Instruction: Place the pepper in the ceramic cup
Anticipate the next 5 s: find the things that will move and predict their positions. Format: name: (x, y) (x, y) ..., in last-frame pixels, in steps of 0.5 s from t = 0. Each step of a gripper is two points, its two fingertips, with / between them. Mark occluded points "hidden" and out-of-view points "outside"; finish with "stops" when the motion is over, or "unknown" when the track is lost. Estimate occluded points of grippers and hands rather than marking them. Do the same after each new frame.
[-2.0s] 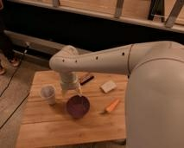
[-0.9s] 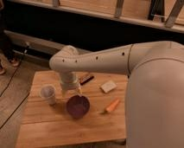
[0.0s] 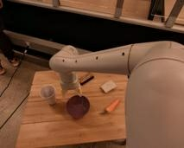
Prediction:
robot's right gripper: (64, 98)/(82, 96) (64, 98)/(82, 96) (75, 92)/(91, 93) (89, 91)/(105, 95) (98, 97)/(113, 103) (99, 95)/(113, 103) (101, 97)/(114, 105) (103, 101)/(117, 109) (102, 102)/(115, 110) (102, 104)/(115, 111) (107, 107)/(111, 110)

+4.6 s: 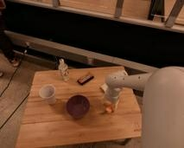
orange toy carrot: (112, 106) (112, 106) (110, 105) (107, 96) (103, 86) (98, 78) (91, 76) (83, 74) (76, 73) (67, 74) (62, 76)
robot's right gripper: (103, 104)/(115, 111) (108, 108)/(111, 110) (109, 108)/(111, 109) (108, 102)/(109, 102) (103, 90)/(104, 90) (100, 81)/(101, 81) (96, 77)/(98, 77) (86, 75)/(87, 75) (77, 76)/(78, 75) (69, 78)/(69, 77) (64, 79)/(65, 78)

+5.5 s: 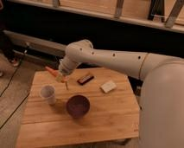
orange toy carrot: (57, 75) (57, 75) (54, 75) (53, 75) (53, 75) (47, 75) (43, 76) (43, 76) (41, 76) (37, 77) (34, 82)
robot's right gripper: (59, 79)/(59, 78) (59, 78)/(60, 77) (56, 79)/(57, 78) (56, 79)/(56, 78) (56, 79)/(56, 78) (49, 79)/(49, 78) (45, 80)/(45, 79) (44, 80)/(44, 79) (43, 79)/(43, 78) (40, 80)/(40, 79) (34, 86)/(35, 85)

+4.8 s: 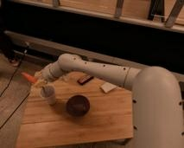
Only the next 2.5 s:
orange toy carrot: (33, 80) (36, 85) (41, 87) (41, 86) (43, 88) (45, 94)
robot's right gripper: (35, 84)/(36, 82) (37, 89)/(37, 88) (41, 90)/(41, 89) (40, 94)/(42, 84) (41, 97)/(45, 80) (41, 98)/(45, 80)

